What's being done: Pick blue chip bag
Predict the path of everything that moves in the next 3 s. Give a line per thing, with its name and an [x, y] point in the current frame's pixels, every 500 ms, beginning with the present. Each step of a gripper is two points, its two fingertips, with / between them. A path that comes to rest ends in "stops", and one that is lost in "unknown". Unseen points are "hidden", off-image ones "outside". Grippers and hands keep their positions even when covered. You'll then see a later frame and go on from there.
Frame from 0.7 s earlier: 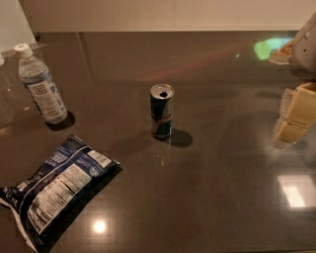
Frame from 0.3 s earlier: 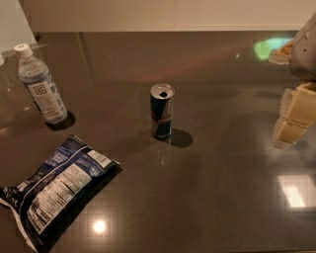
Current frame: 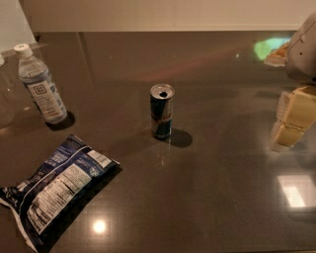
robot gripper: [265, 61]/[275, 149] [230, 73]/[253, 174] [199, 81]/[231, 190] [170, 86]/[208, 201] [160, 88]/[201, 205] stops

